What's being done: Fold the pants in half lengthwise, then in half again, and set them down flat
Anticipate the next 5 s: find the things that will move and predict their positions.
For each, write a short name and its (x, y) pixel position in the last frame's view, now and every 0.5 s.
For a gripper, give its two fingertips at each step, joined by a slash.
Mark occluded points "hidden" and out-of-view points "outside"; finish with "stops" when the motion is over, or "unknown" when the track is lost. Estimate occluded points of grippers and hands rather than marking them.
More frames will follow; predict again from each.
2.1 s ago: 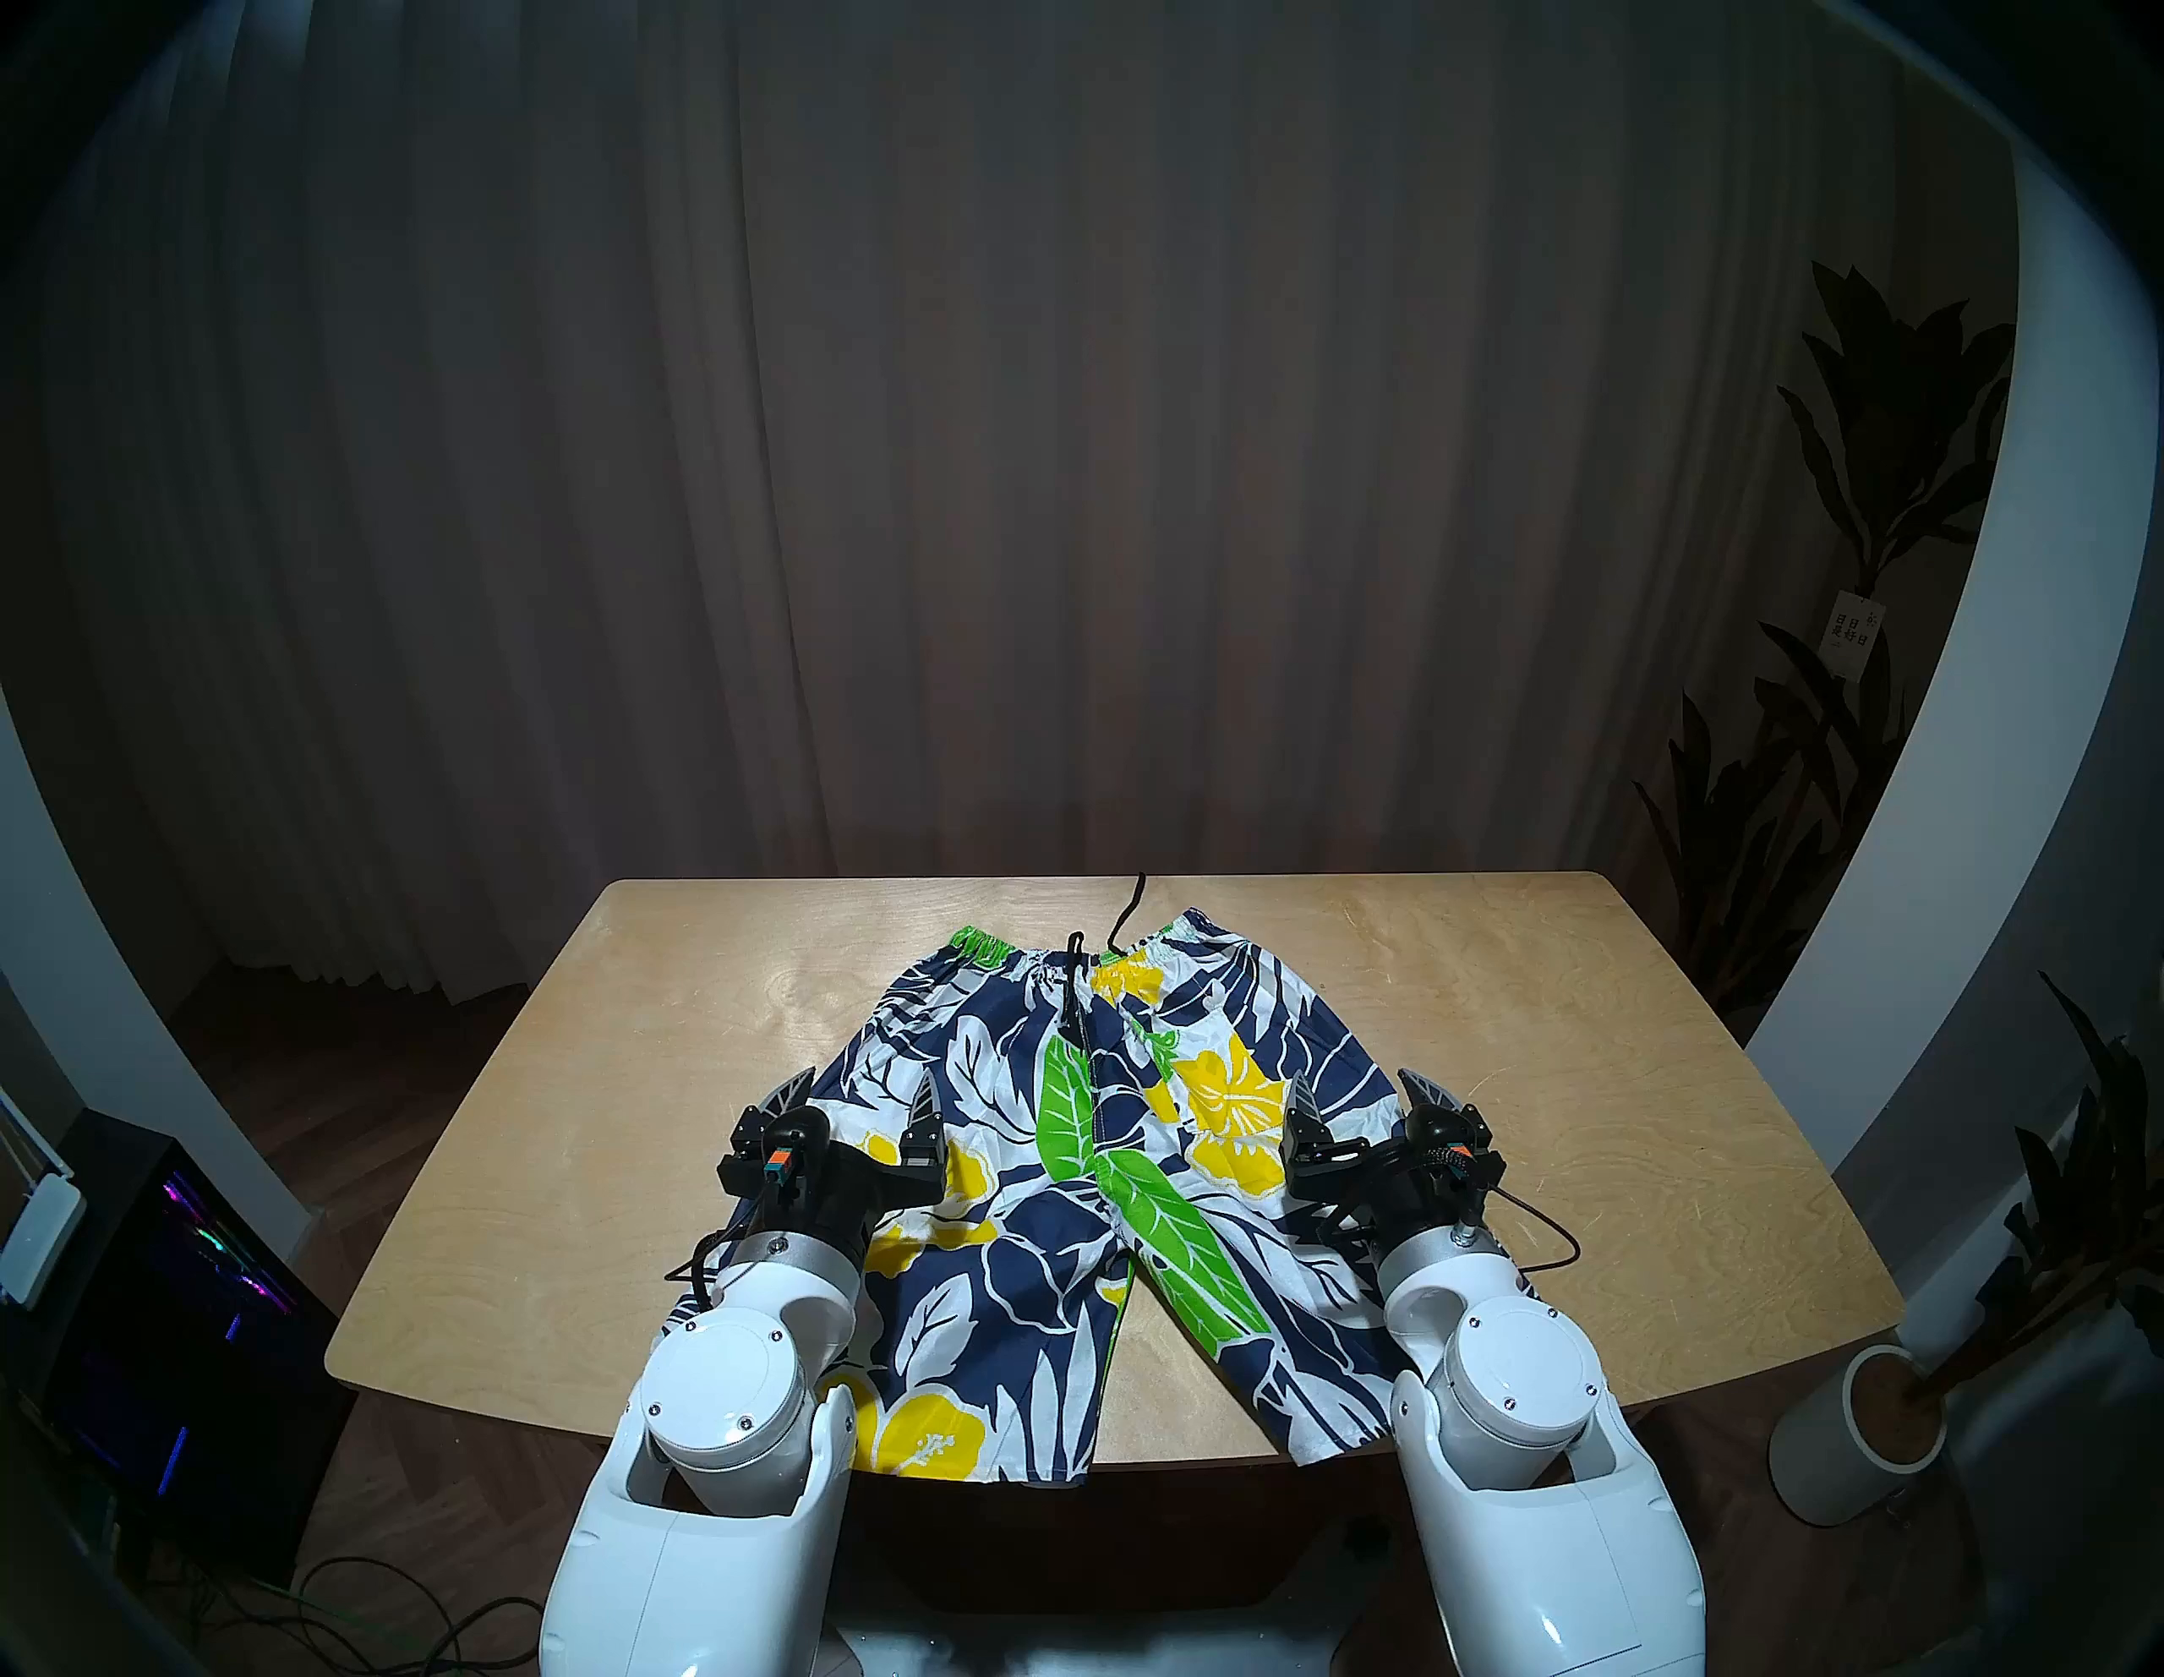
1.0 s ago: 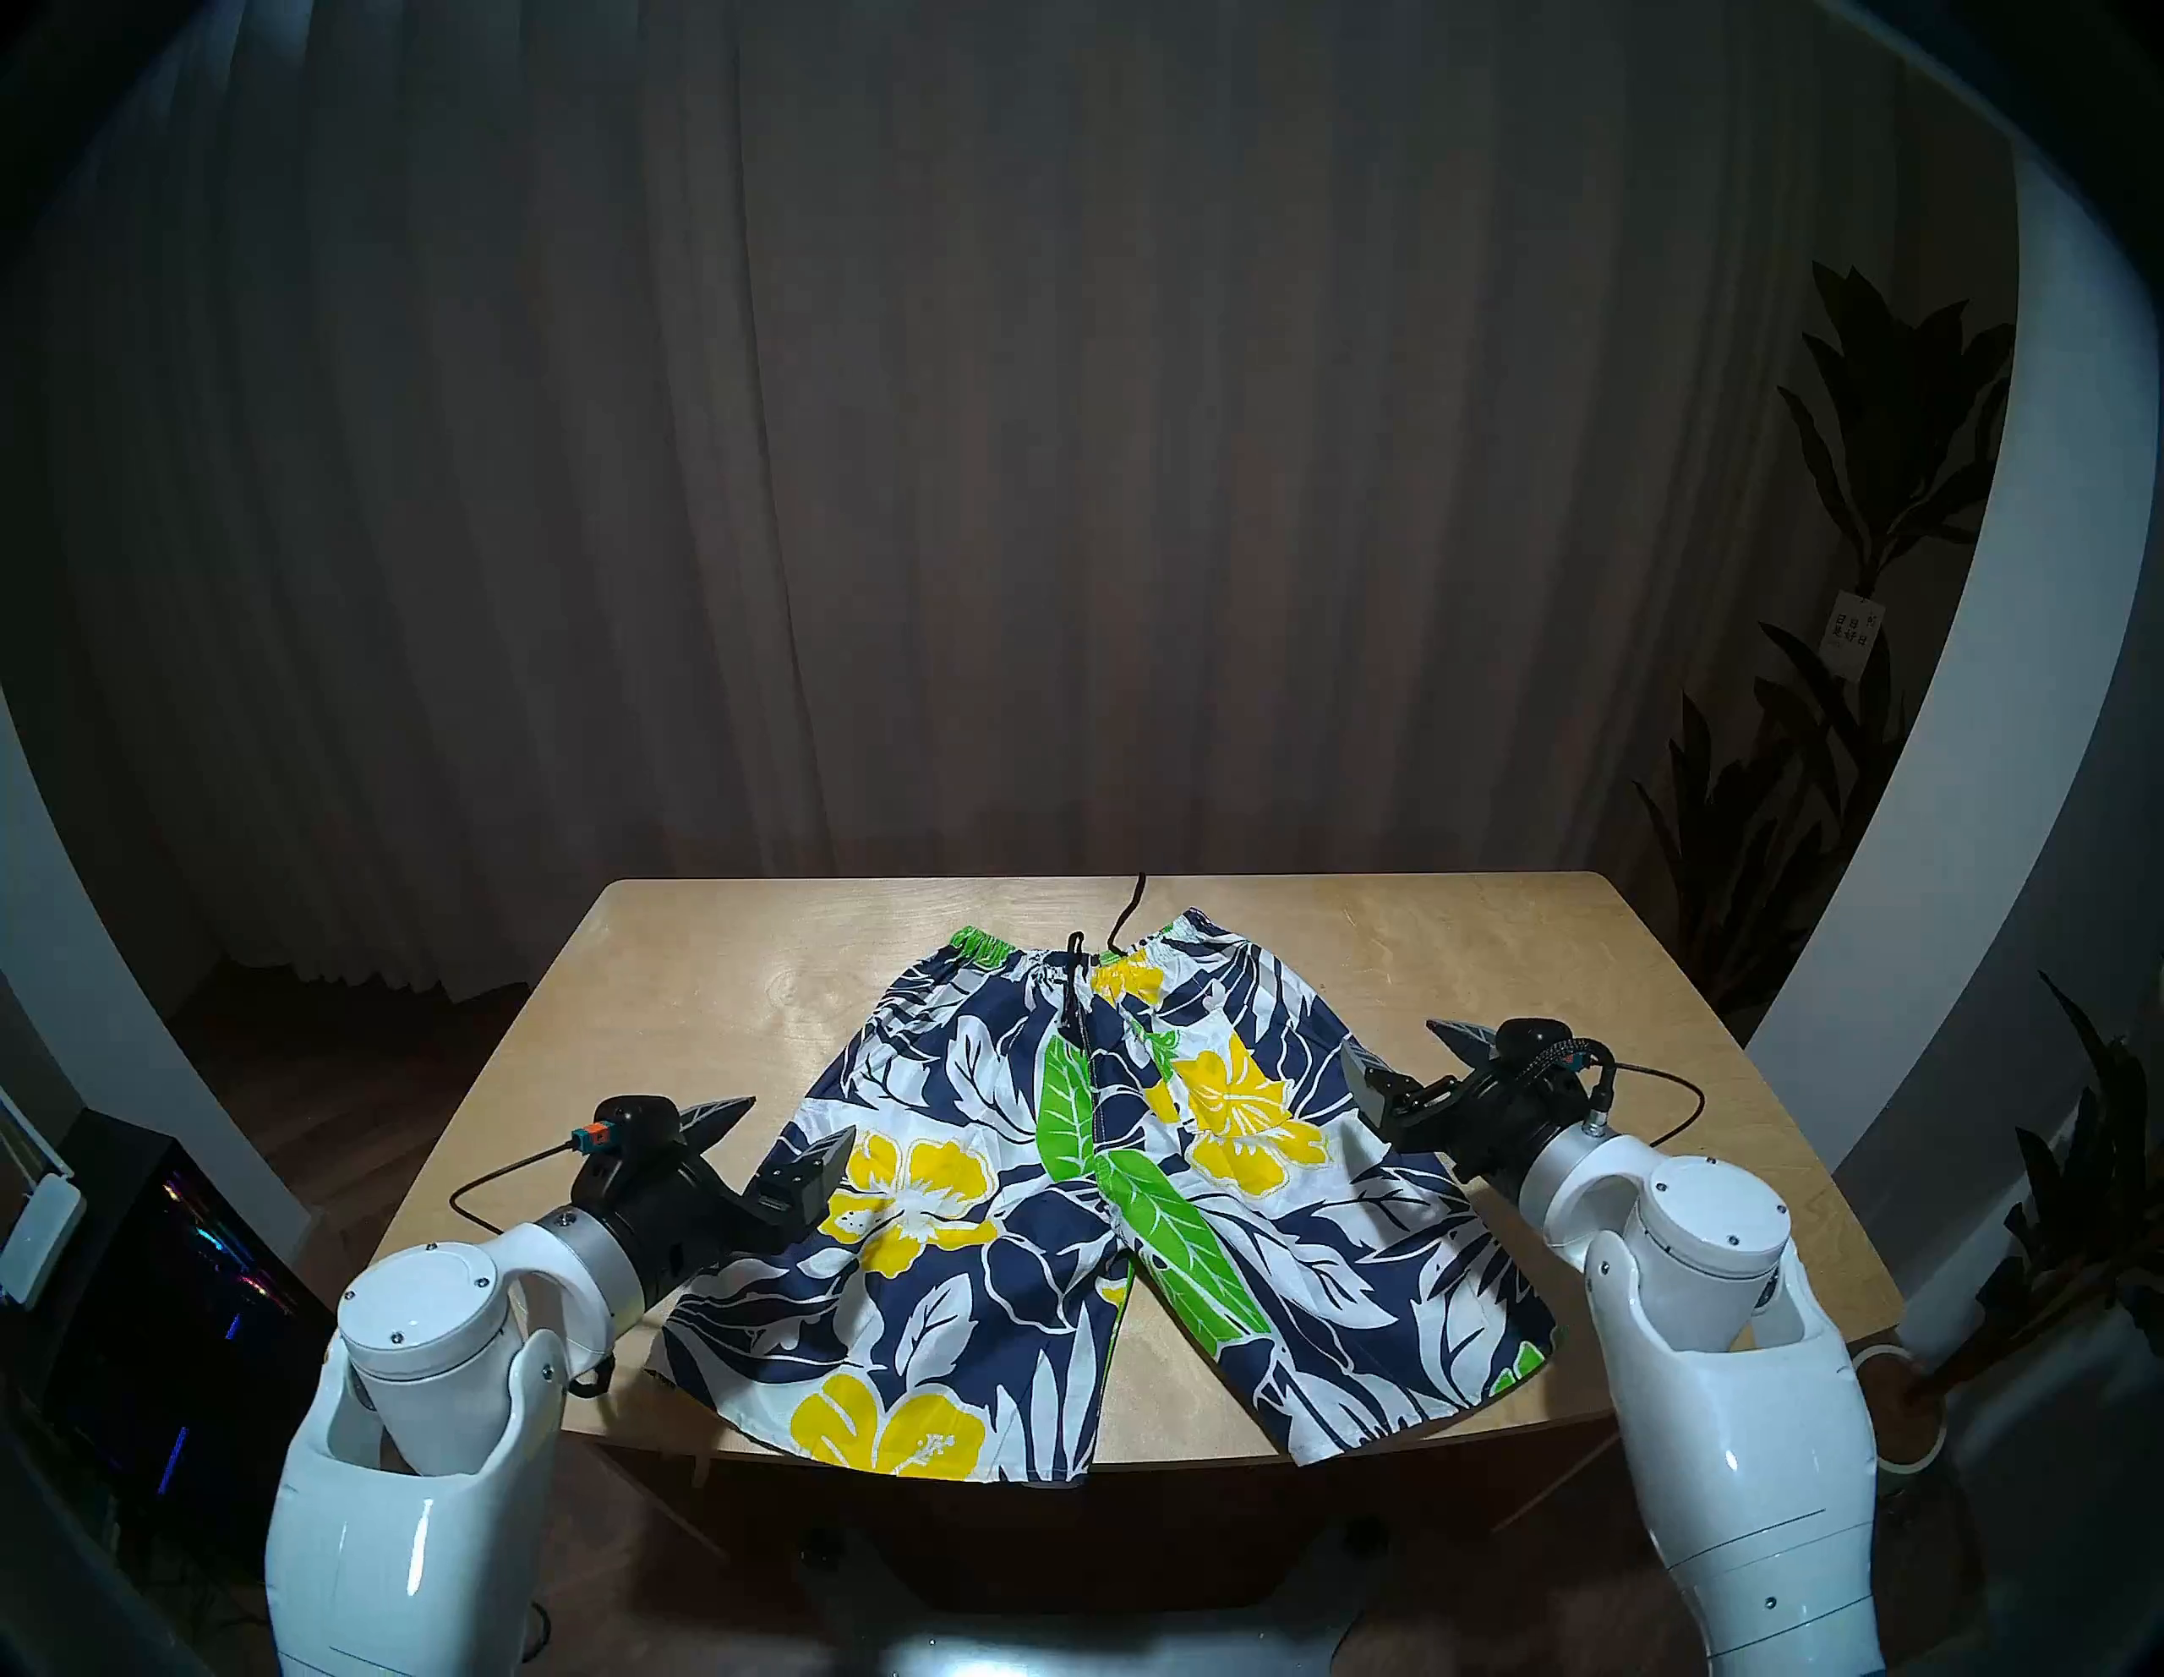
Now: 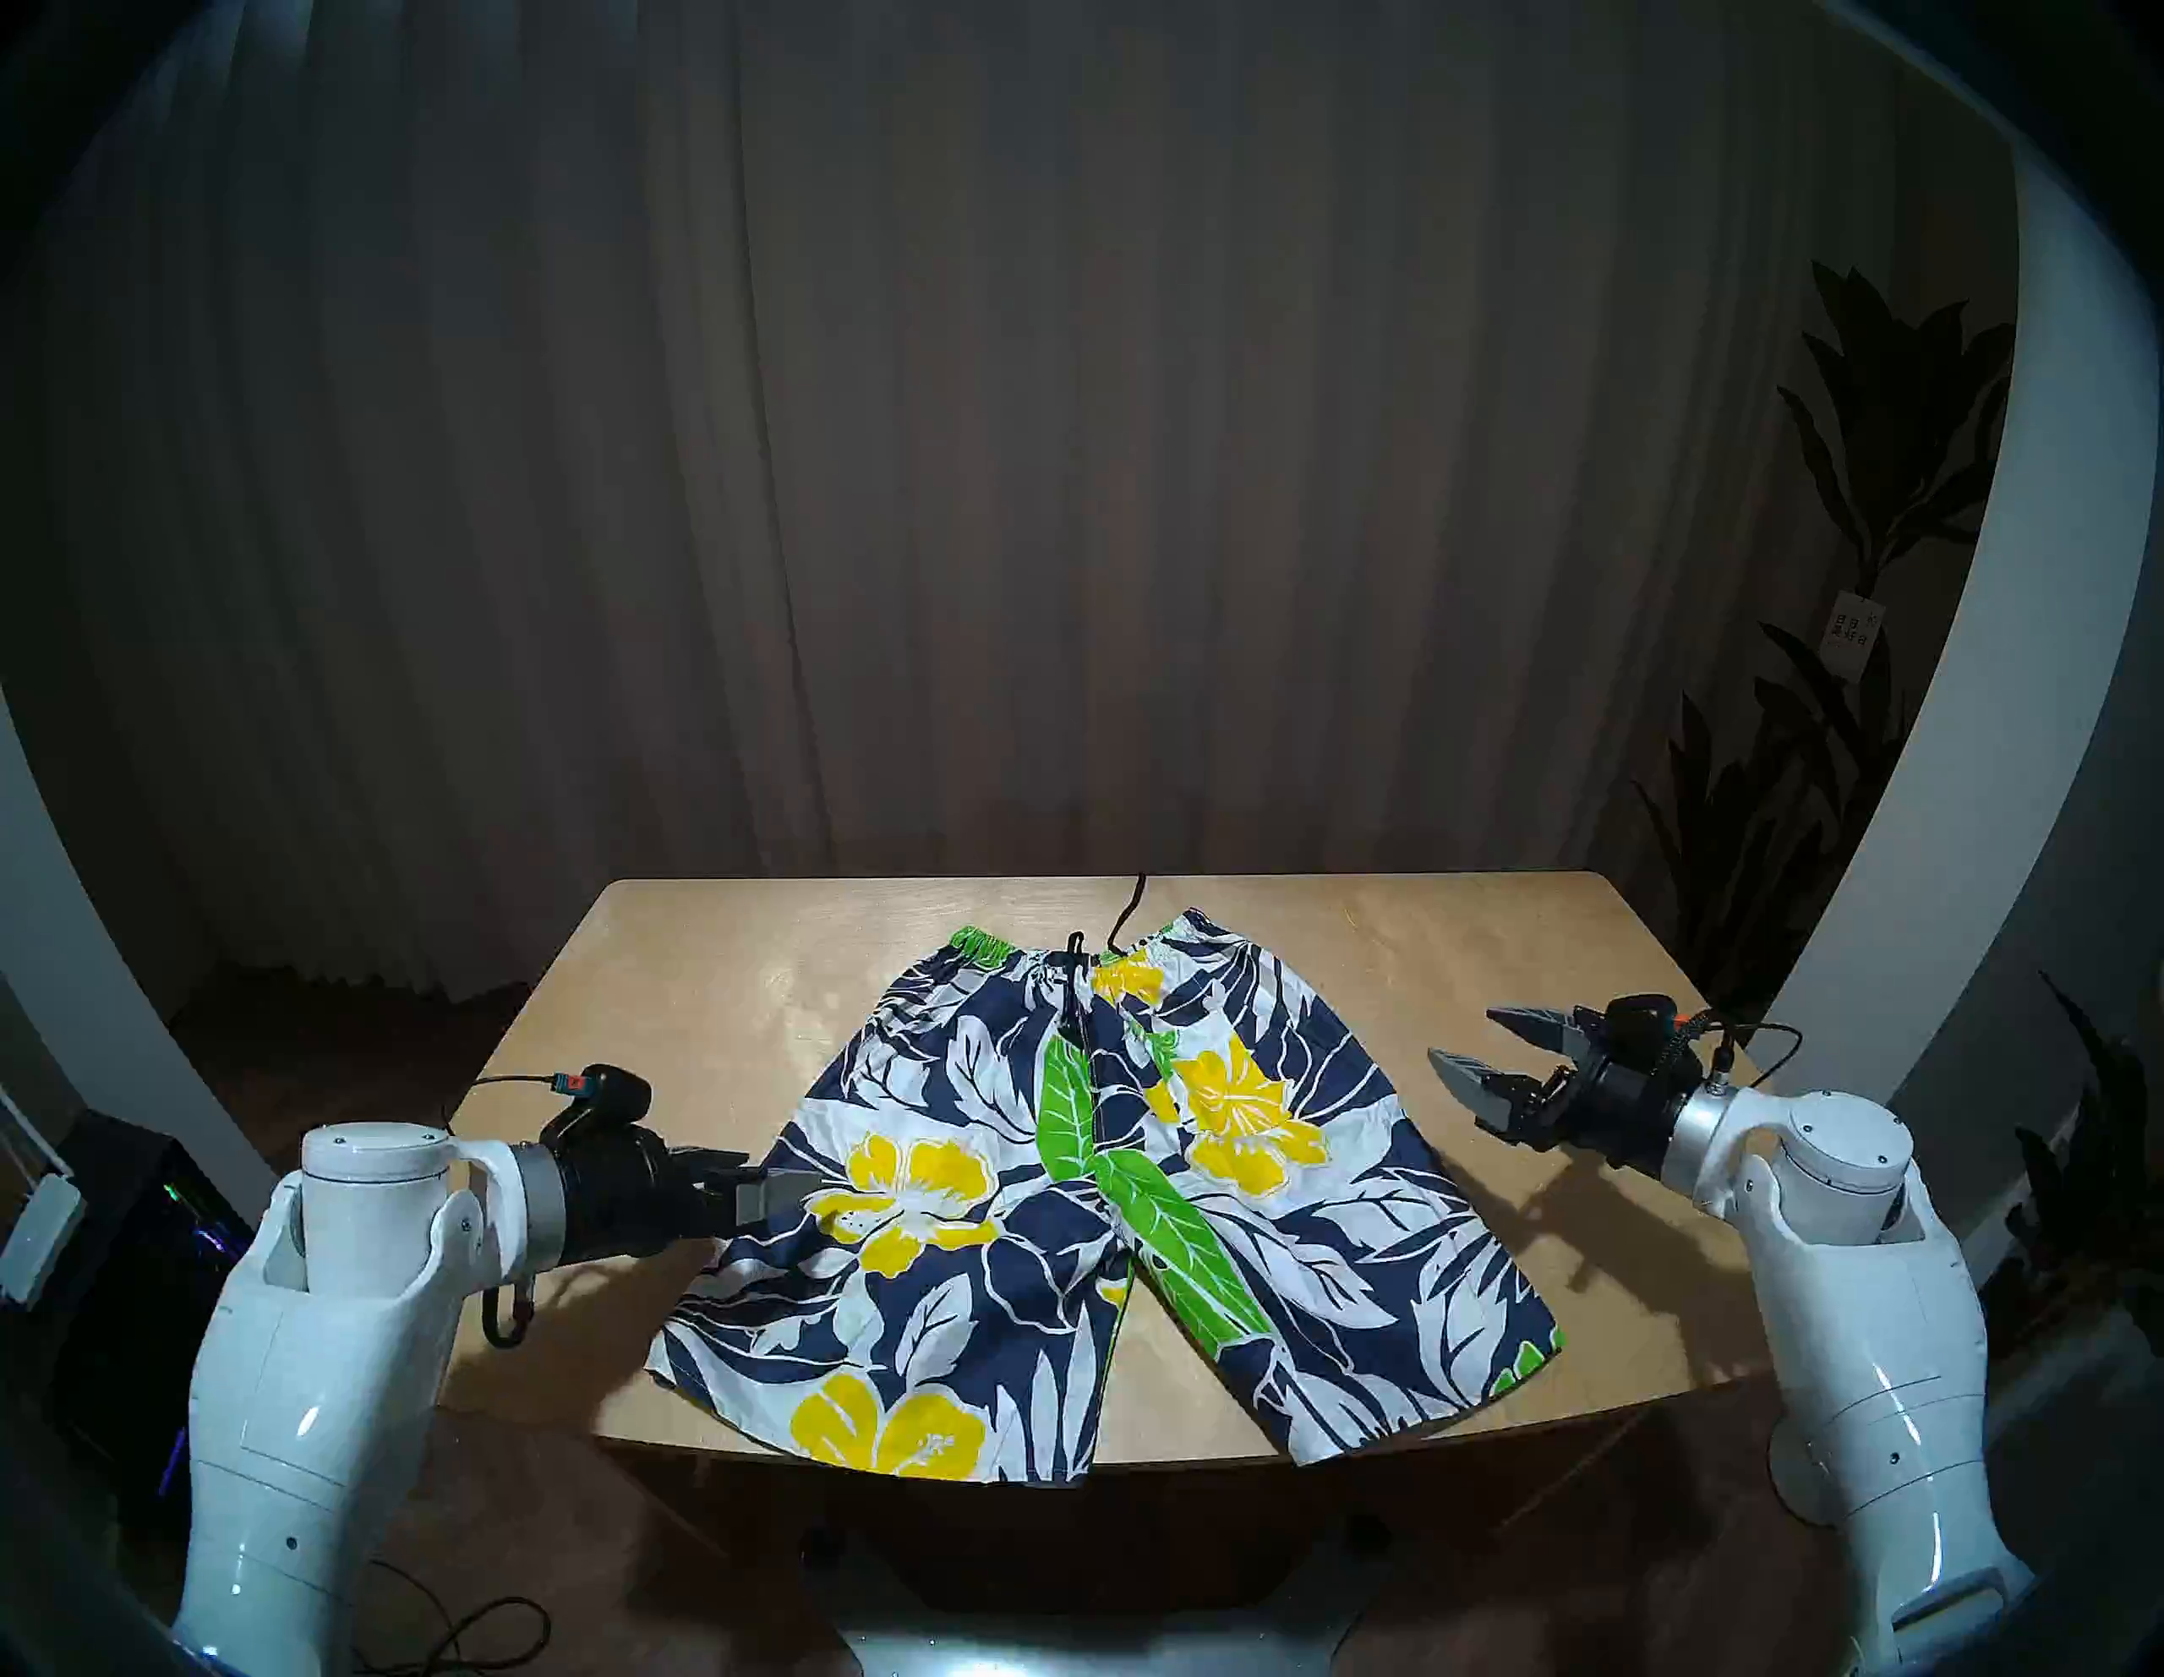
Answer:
floral print shorts: (1102, 1200) (1102, 1200) (1102, 1200) (1102, 1200) (1102, 1200) (1110, 1206) (1118, 1201) (1122, 1184) (1159, 1180) (1213, 1180) (1239, 1176)
robot's left gripper: (751, 1162)/(816, 1180) (769, 1138)/(830, 1156) (746, 1124)/(813, 1140) (808, 1111)/(870, 1129) (840, 1100)/(899, 1113) (850, 1123)/(912, 1135) (873, 1133)/(886, 1135) (905, 1044)/(907, 1044) (959, 988)/(962, 988) (1062, 976)/(1065, 976) (1075, 956)/(1078, 956)
robot's right gripper: (1480, 1014)/(1423, 1052) (1495, 1014)/(1440, 1048) (1501, 1036)/(1448, 1068) (1513, 1051)/(1458, 1079) (1532, 1048)/(1474, 1072) (1534, 1054)/(1476, 1076) (1546, 1049)/(1487, 1068) (1552, 1050)/(1493, 1067) (1552, 1054)/(1493, 1068) (1551, 1055)/(1491, 1064) (1481, 1016)/(1418, 1030)

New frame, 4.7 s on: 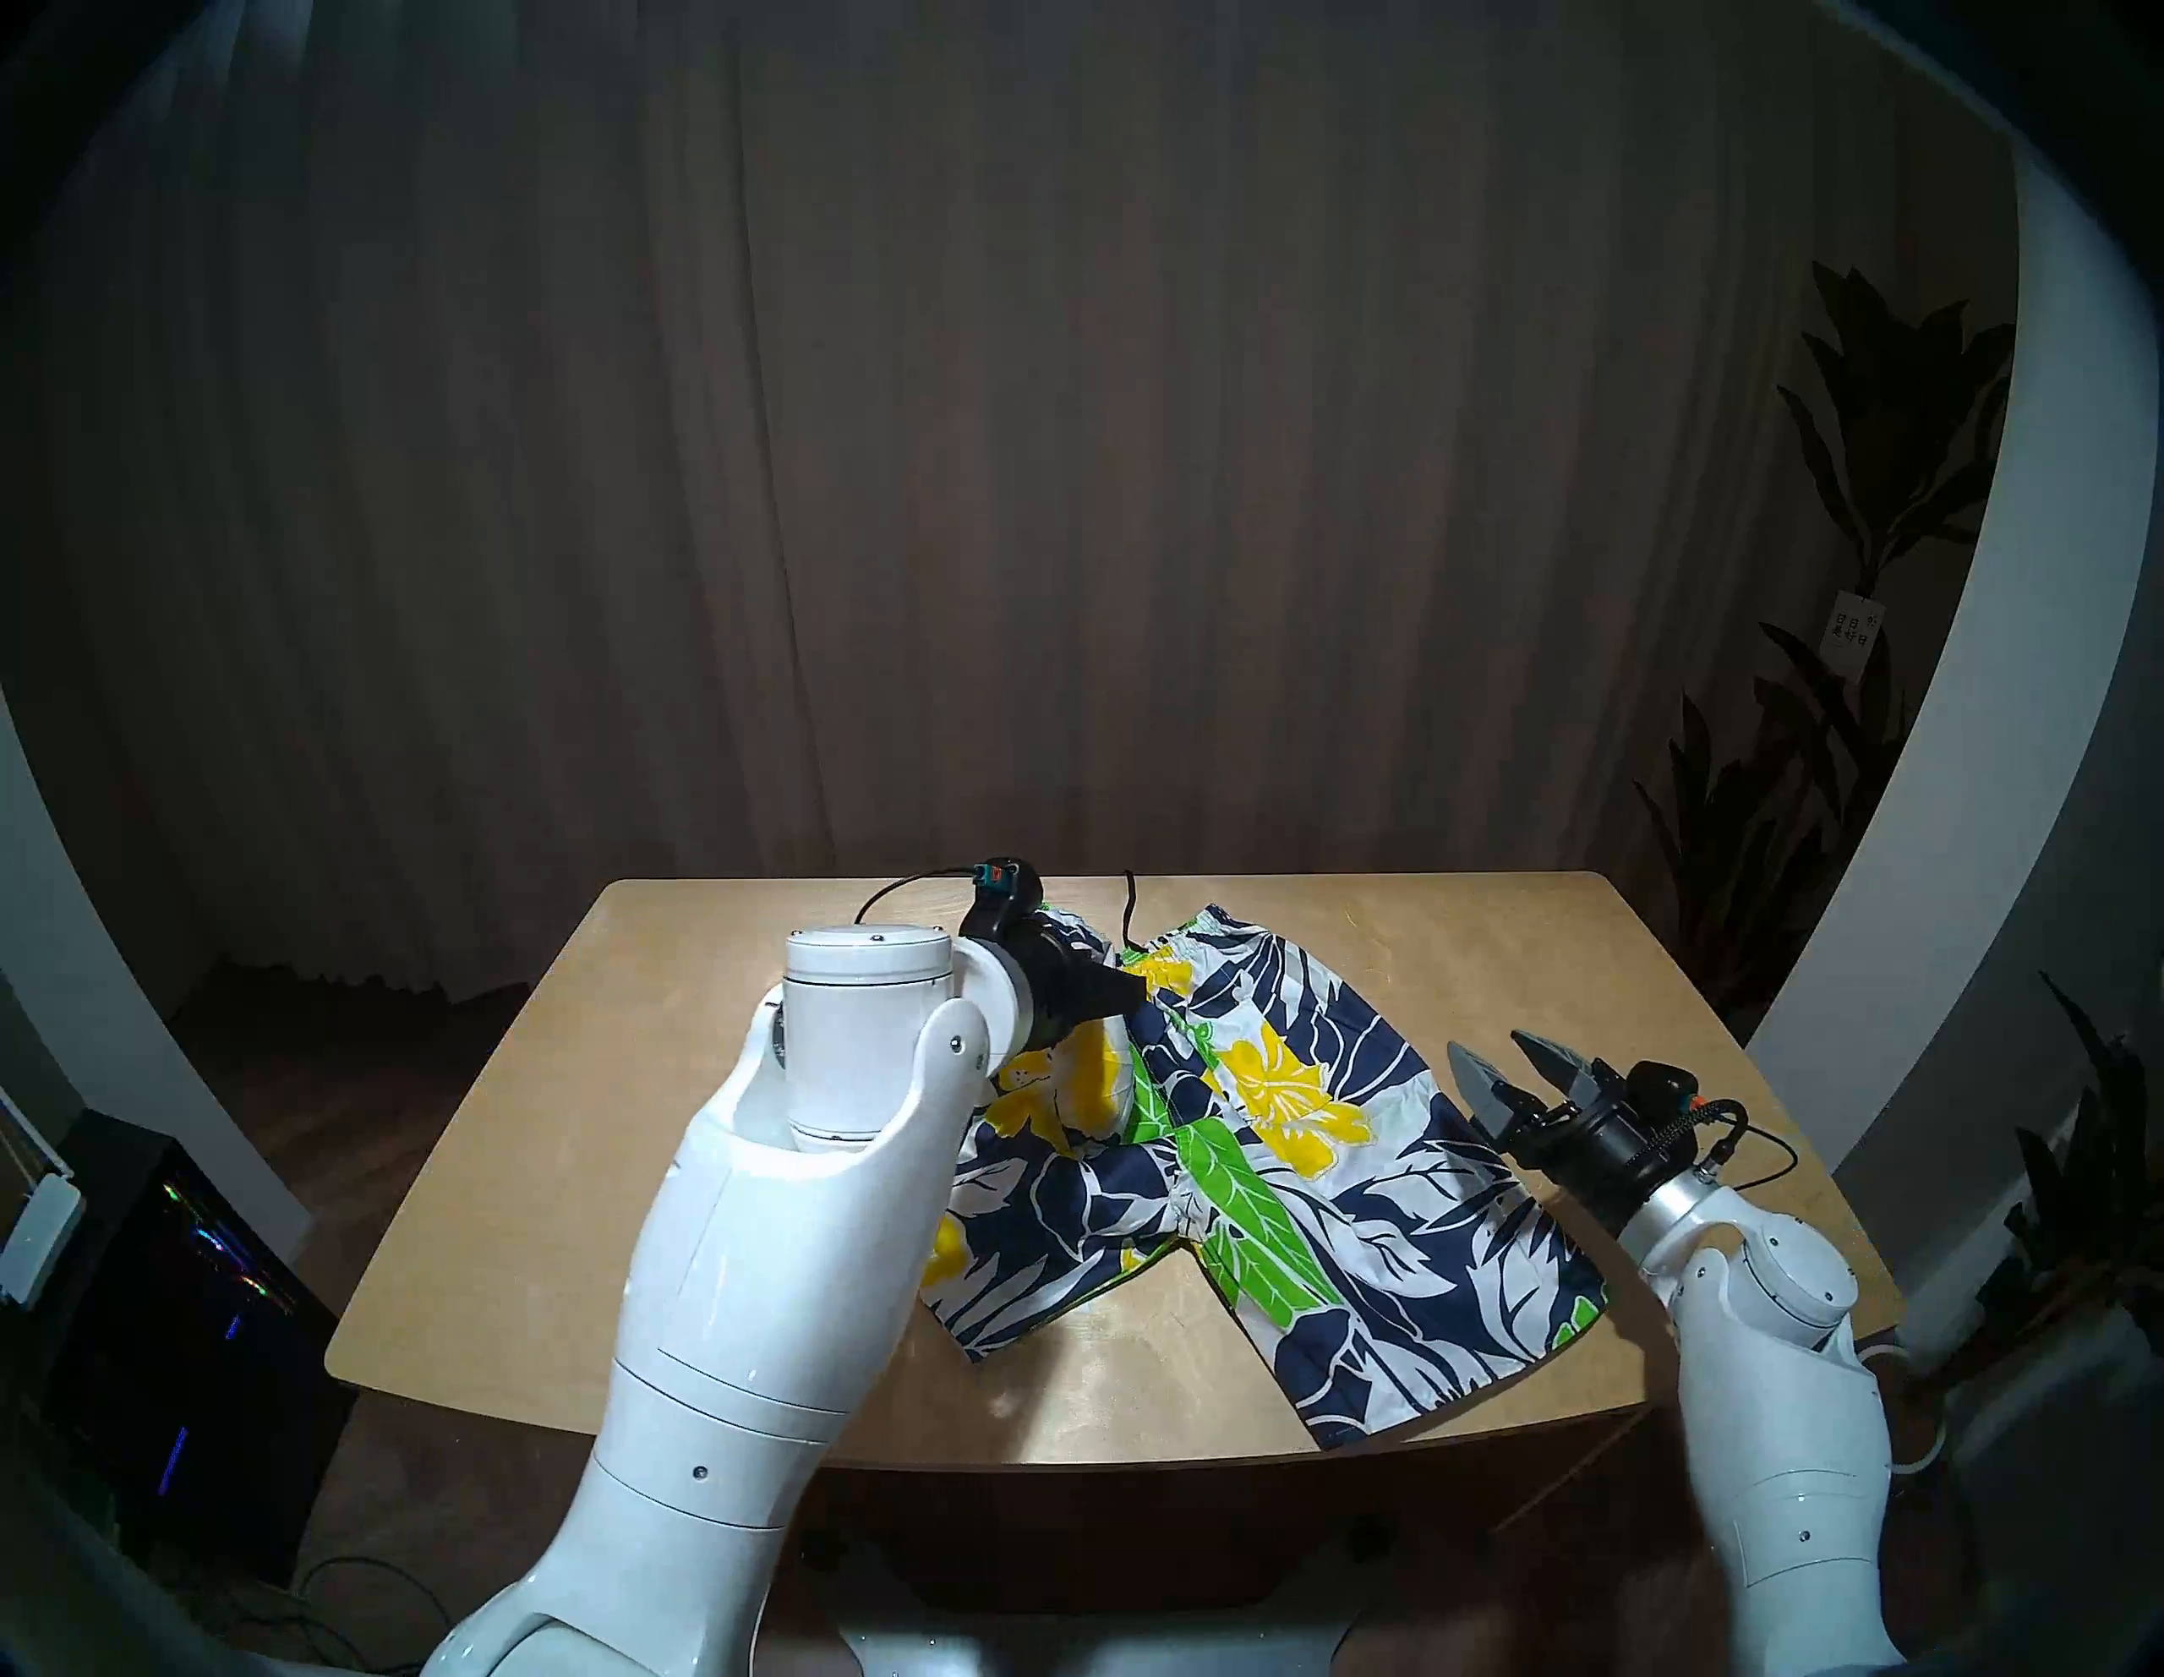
floral print shorts: (1234, 1180) (1243, 1173) (1274, 1163) (1313, 1163) (1348, 1168) (1373, 1172) stops
robot's left gripper: (1091, 969)/(1094, 969) (1033, 947)/(1037, 947) (1182, 980)/(1186, 980) (1300, 1008)/(1303, 1009) (1358, 1051)/(1377, 1063) (1436, 1041)/(1468, 1067) (1380, 909)/(1477, 958) (1102, 882)/(1197, 901) (926, 992)/(1020, 990) (930, 1066)/(1020, 1047) (968, 1141)/(1049, 1119)
robot's right gripper: (1513, 1039)/(1454, 1048) (1483, 1012)/(1417, 1027) (1516, 1014)/(1446, 1026) (1544, 1017)/(1473, 1027) (1605, 1002)/(1532, 1007) (1632, 1025)/(1558, 1029) (1639, 1009)/(1565, 1012) (1612, 987)/(1538, 992) (1519, 975)/(1446, 994) (1498, 976)/(1426, 1006) (1560, 941)/(1483, 966)

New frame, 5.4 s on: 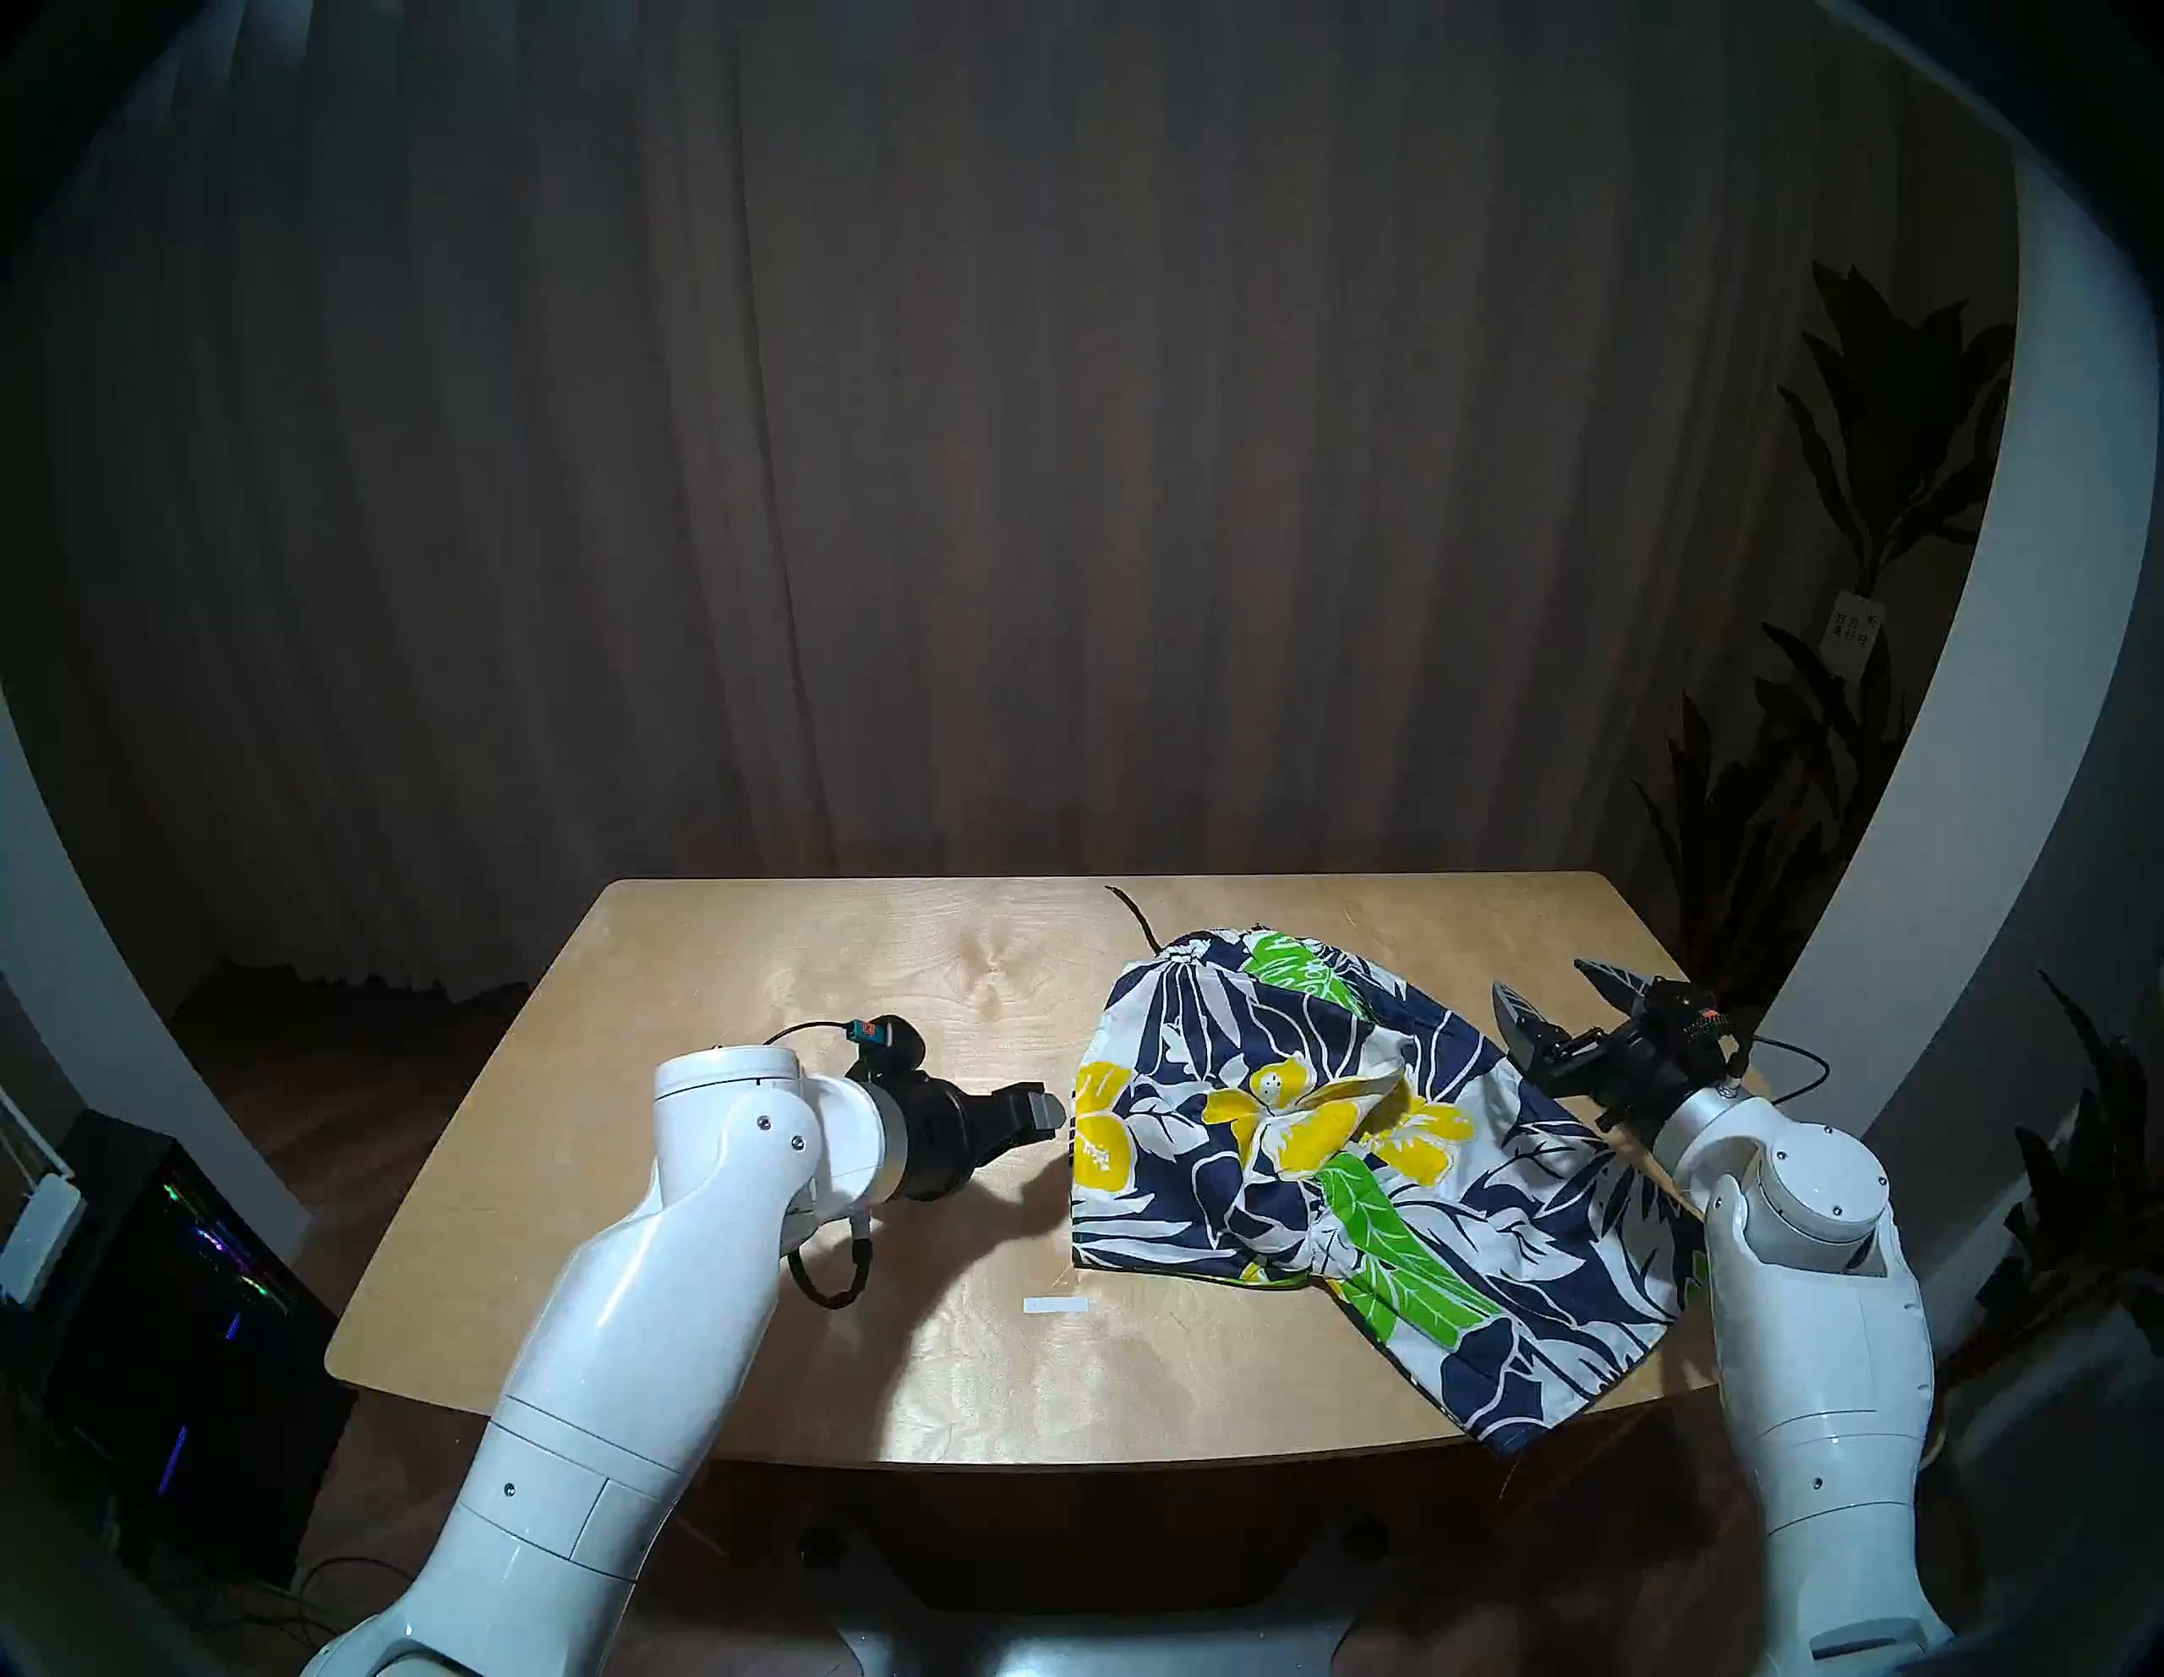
floral print shorts: (1380, 1173) (1380, 1173) (1380, 1173) (1382, 1173) (1390, 1173) (1415, 1173) (1444, 1175) (1458, 1178) stops
robot's left gripper: (981, 1142)/(1062, 1119) (1051, 1147)/(1130, 1130) (1060, 1116)/(1136, 1100) (1078, 1122)/(1129, 1112) (1132, 1062)/(1134, 1062) (1292, 1066)/(1294, 1066) (1486, 1098)/(1489, 1099) (1577, 1148)/(1580, 1150) (1647, 1184)/(1651, 1186) (1679, 1223)/(1686, 1225) (1706, 1260)/(1709, 1261)
robot's right gripper: (1574, 964)/(1495, 985) (1580, 970)/(1500, 988) (1590, 974)/(1508, 990) (1587, 977)/(1504, 991) (1579, 970)/(1496, 984) (1636, 955)/(1551, 964) (1773, 897)/(1681, 904) (1924, 812)/(1834, 824) (1987, 827)/(1908, 851) (1959, 808)/(1878, 839) (1948, 762)/(1865, 795)

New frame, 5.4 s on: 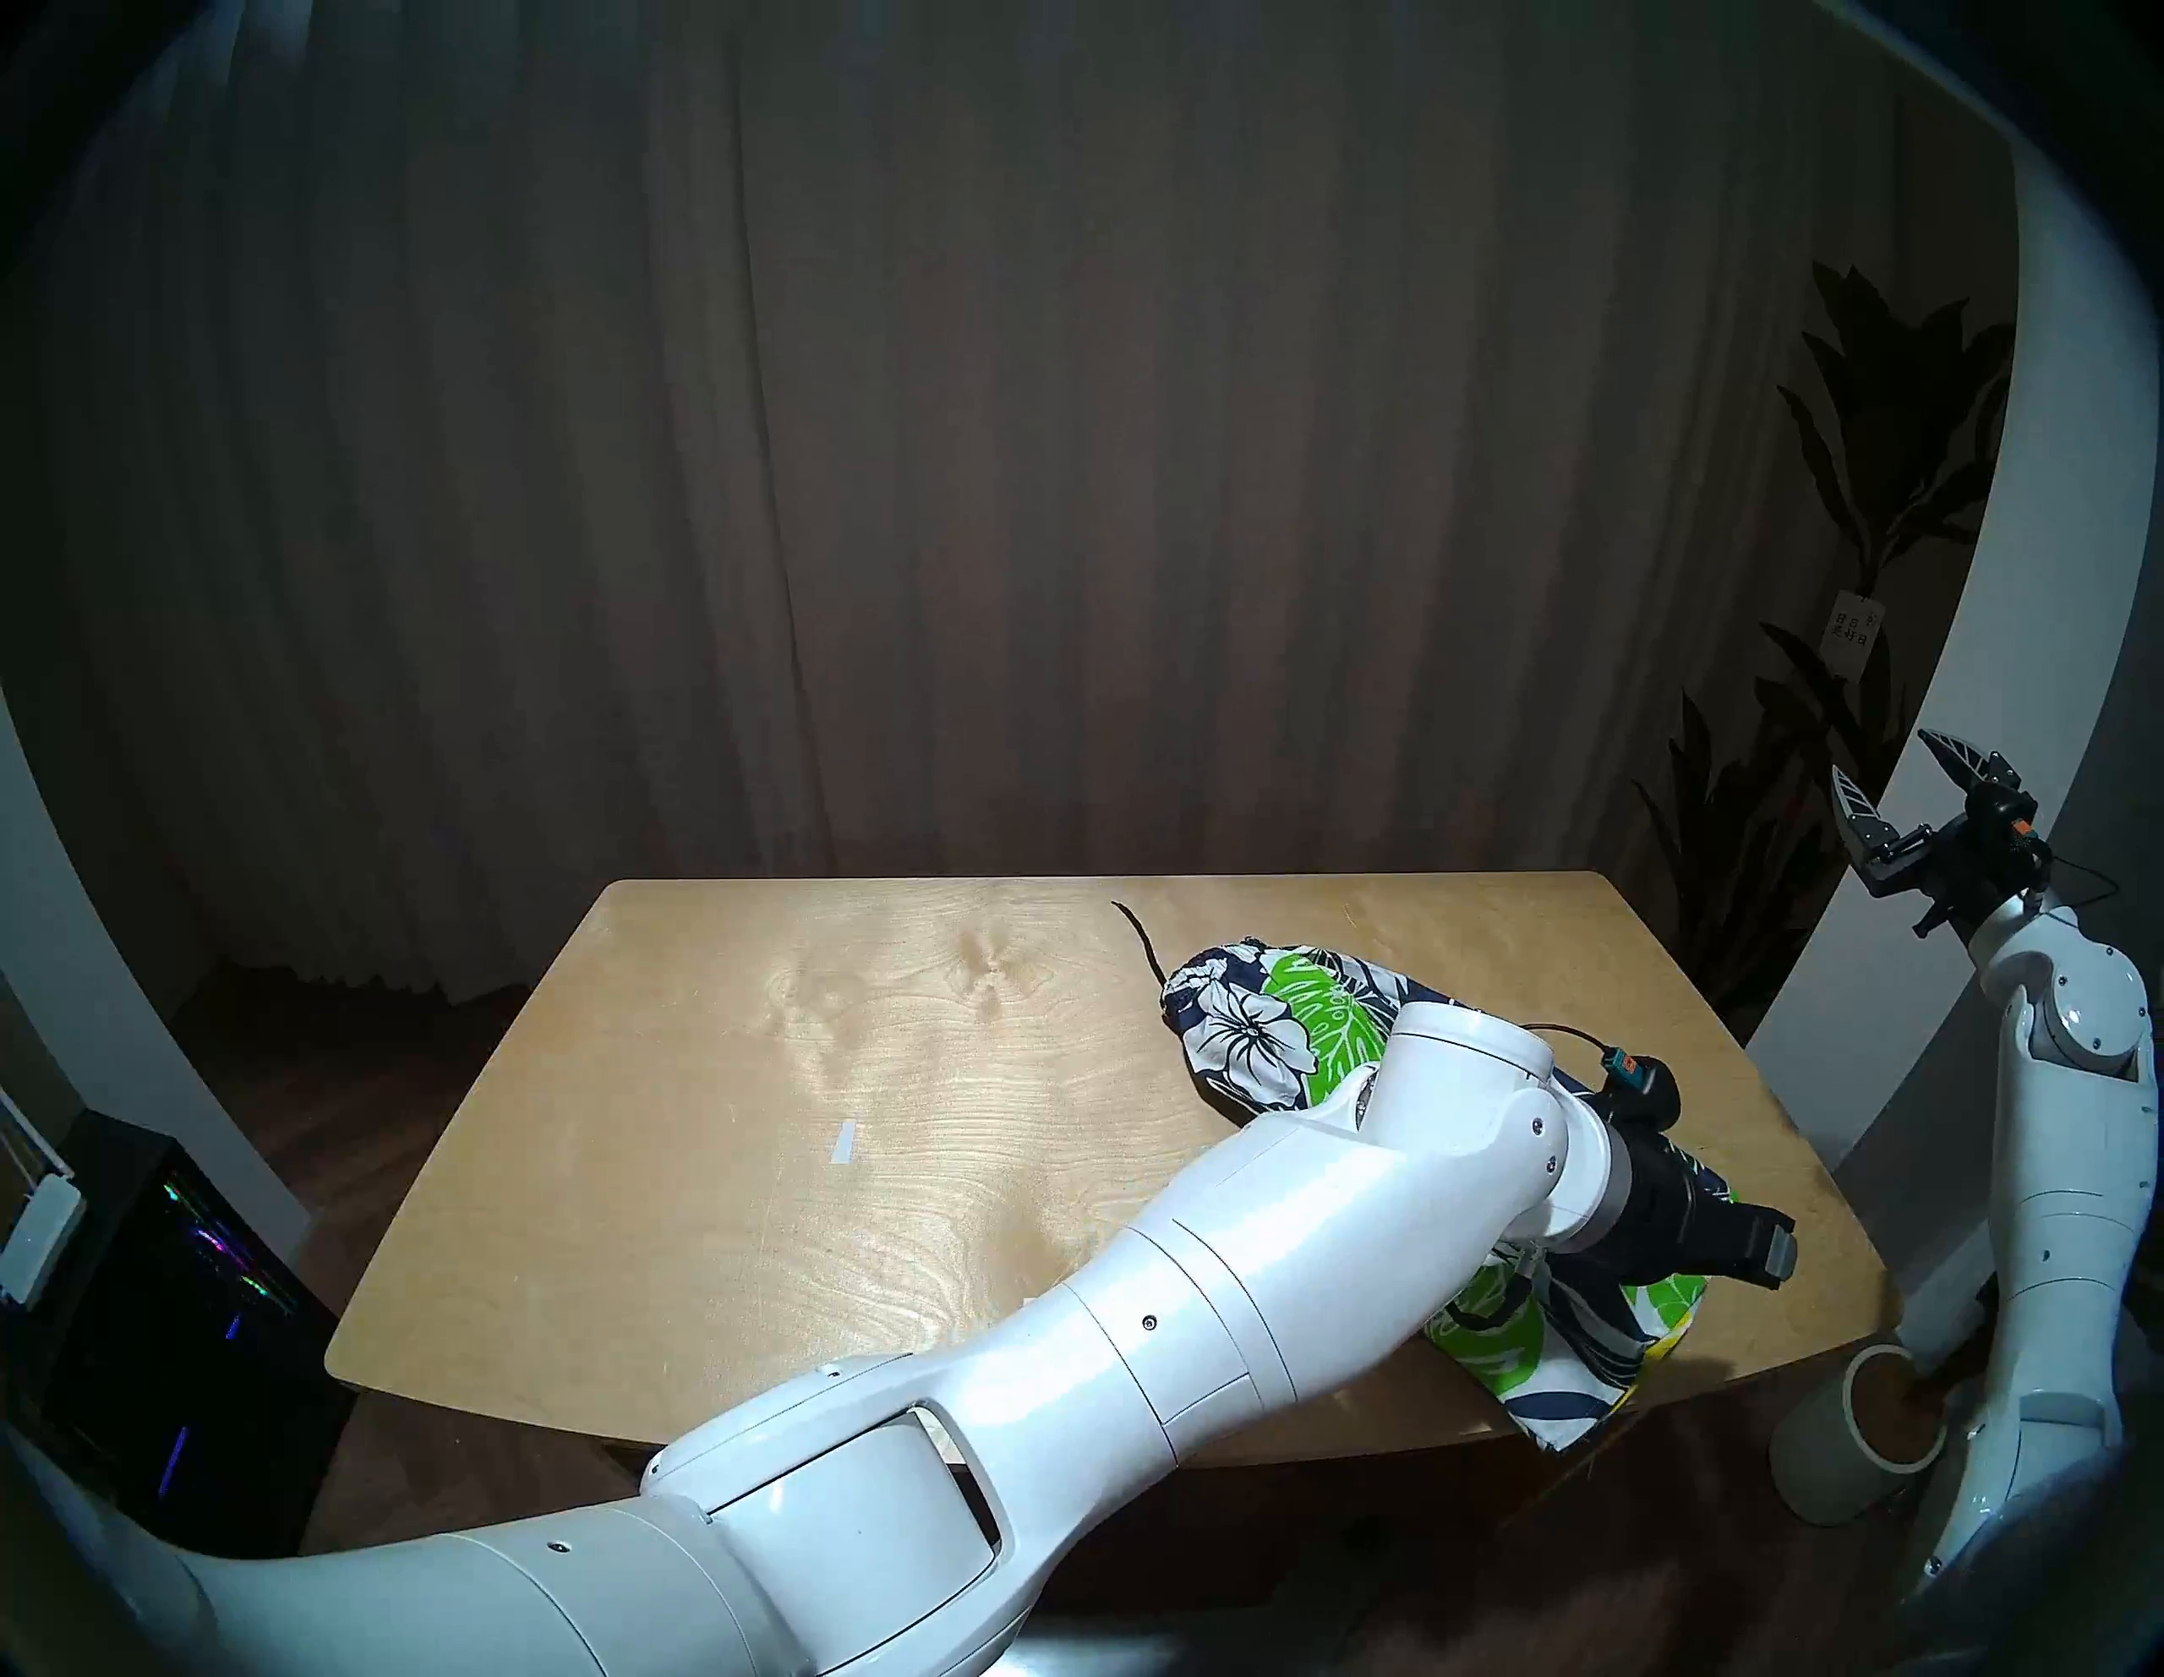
robot's left gripper: (1686, 1252)/(1789, 1279) (1622, 1102)/(1738, 1115) (1362, 1022)/(1457, 1009) (1191, 1040)/(1273, 1015) (1138, 1057)/(1214, 1022) (1119, 1072)/(1195, 1031) (1099, 1071)/(1174, 1026) (1111, 1079)/(1186, 1033) stops
robot's right gripper: (1931, 733)/(1846, 768) (1864, 800)/(1780, 842) (1730, 1003)/(1667, 1059) (1714, 1083)/(1672, 1149) (1740, 1094)/(1709, 1138) (1751, 1109)/(1715, 1140) (1716, 1117)/(1680, 1143) (1702, 1170)/(1675, 1194) (1693, 1179)/(1673, 1207) (1664, 1184)/(1649, 1213) (1655, 1206)/(1644, 1232)

